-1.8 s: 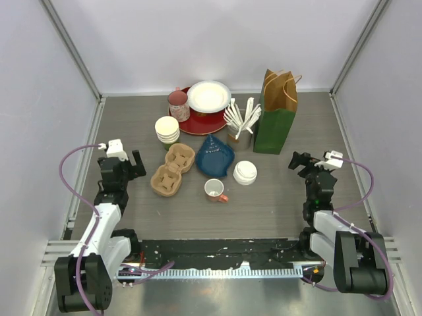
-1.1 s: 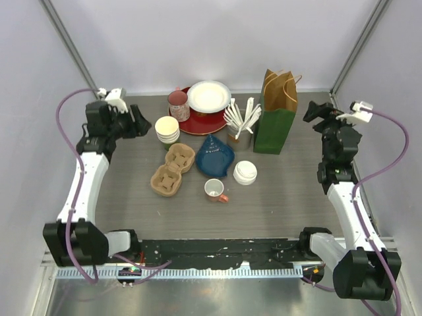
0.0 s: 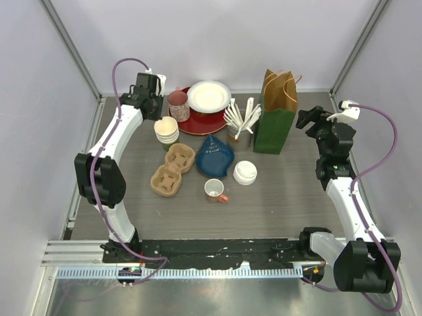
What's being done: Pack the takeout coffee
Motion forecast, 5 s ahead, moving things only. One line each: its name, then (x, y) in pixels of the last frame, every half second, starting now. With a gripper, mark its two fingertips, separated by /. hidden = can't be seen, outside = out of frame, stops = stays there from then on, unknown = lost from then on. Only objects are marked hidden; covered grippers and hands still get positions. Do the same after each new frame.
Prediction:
green paper cup: (167, 130) (167, 130) (167, 128) (161, 127) (158, 122) (172, 110) (233, 142) (252, 192) (251, 200) stops
green paper cup: (167, 133) (167, 133) (167, 130) (161, 129) (158, 132) (157, 134) hidden (157, 134) stops
stack of green paper cups: (168, 136) (168, 136) (168, 134) (161, 134) (158, 136) stops
white wrapped straw: (246, 122) (246, 122) (246, 122) (246, 122) (246, 122) (246, 122) (246, 122) (261, 158) stops
robot's left gripper: (155, 117)/(156, 117) (152, 119)/(158, 120) (156, 121)/(157, 122) (154, 120)/(155, 120) (151, 118)/(151, 118) (141, 88)/(142, 88) (232, 134)/(232, 134) (250, 181)/(251, 182) (248, 186)/(249, 187) (245, 173)/(254, 188) (200, 120)/(211, 127)
robot's right gripper: (302, 111)/(320, 118) (299, 111)/(318, 117) (299, 111)/(318, 117) (297, 112)/(316, 117) (269, 106)/(290, 105) (262, 101)/(284, 100) (315, 94)/(338, 104) (310, 100)/(333, 108) (301, 112)/(324, 118) (295, 119)/(318, 122) (292, 120)/(314, 122)

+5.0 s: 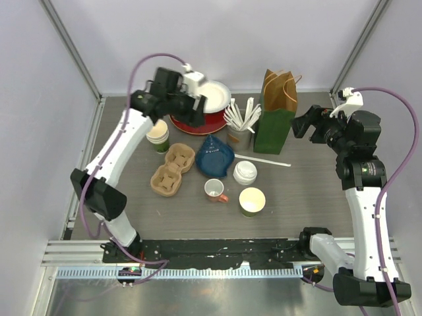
stack of green paper cups: (158, 138) (158, 138) (158, 138) (160, 136) (161, 135) (160, 135) (157, 137) (156, 137) (157, 138) (158, 141) (158, 146)
robot's left gripper: (194, 118)/(206, 124) (147, 116)/(156, 117) (149, 121)/(152, 122) (146, 120)/(151, 122) (151, 121)/(152, 122) (150, 118)/(151, 119) (149, 125)/(150, 125) (145, 118)/(145, 118) (144, 116)/(145, 116) (145, 128)/(146, 128) (140, 132)/(145, 132)
robot's right gripper: (292, 120)/(314, 122) (289, 117)/(309, 120) (290, 117)/(310, 120) (289, 118)/(308, 121) (289, 118)/(309, 121) (289, 119)/(308, 121) (288, 119)/(307, 121) (287, 119)/(306, 121) (287, 117)/(305, 120) (272, 114)/(289, 115) (197, 116)/(213, 113)

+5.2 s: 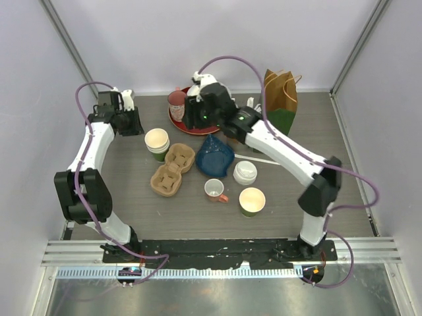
robot's right gripper: (184, 120)/(197, 117) (166, 130)/(176, 128) (165, 134)/(169, 134) (166, 133)/(166, 133) (165, 132)/(165, 131) (158, 137)/(169, 134) (168, 129)/(174, 130) (168, 133)/(172, 134) (171, 141)/(174, 142) stops

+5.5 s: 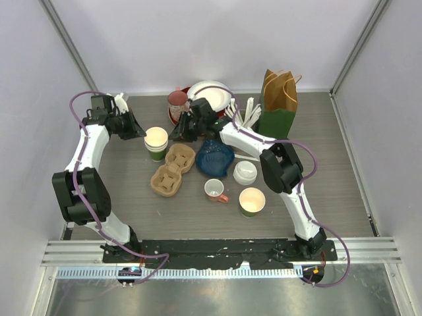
green paper cup: (156, 140) (156, 141) (156, 140) (157, 138) (157, 139) (158, 140) (158, 140) (158, 139) (160, 138) (160, 138) (161, 131)
robot's right gripper: (169, 139)/(173, 141) (167, 139)/(171, 141) (168, 140)/(171, 141) (169, 140)/(173, 141) (174, 140)/(183, 140) (147, 136)/(155, 128) (151, 144)/(155, 140) (153, 143)/(153, 142) stops

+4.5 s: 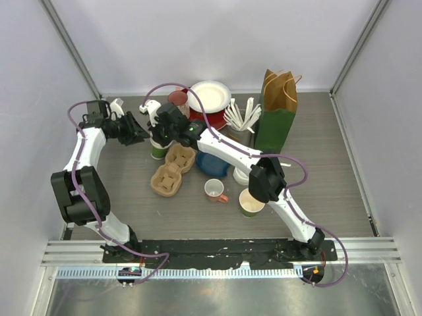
green paper cup: (160, 138) (161, 130) (162, 123) (170, 118) (240, 139) (276, 166) (289, 189) stops
robot's left gripper: (144, 139)/(149, 135) (146, 141)/(150, 137) (144, 142)/(149, 139) (142, 140)/(148, 137) (135, 134)/(145, 131) (135, 134)/(145, 130) (135, 134)/(146, 131) stops
robot's right gripper: (154, 139)/(154, 139) (154, 140)/(154, 140) (152, 131)/(152, 131) (162, 115)/(162, 115) (243, 129)/(243, 128) (287, 161)/(288, 161) (281, 178)/(282, 178) (279, 180)/(280, 180) (268, 169)/(286, 172) (236, 167)/(243, 163) (236, 168)/(243, 164)

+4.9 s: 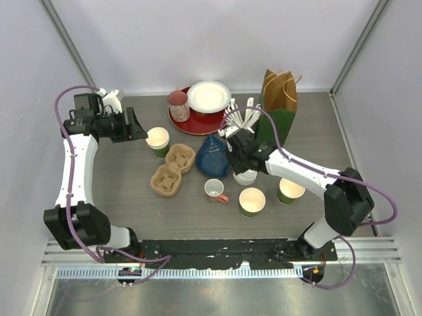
white plastic lid: (246, 171) (246, 171) (246, 167) (246, 162) (247, 169) (253, 194) (253, 197) (252, 196) (253, 198) (254, 199) (252, 195)
robot's right gripper: (235, 168)/(242, 164) (235, 172)/(241, 168) (237, 170)/(238, 170) (239, 165)/(239, 165) (240, 166)/(241, 165) (245, 188)/(245, 188) (245, 192)/(245, 192) (242, 190)/(242, 190) (244, 193)/(245, 193) (244, 196)/(244, 196) (244, 192)/(244, 192)

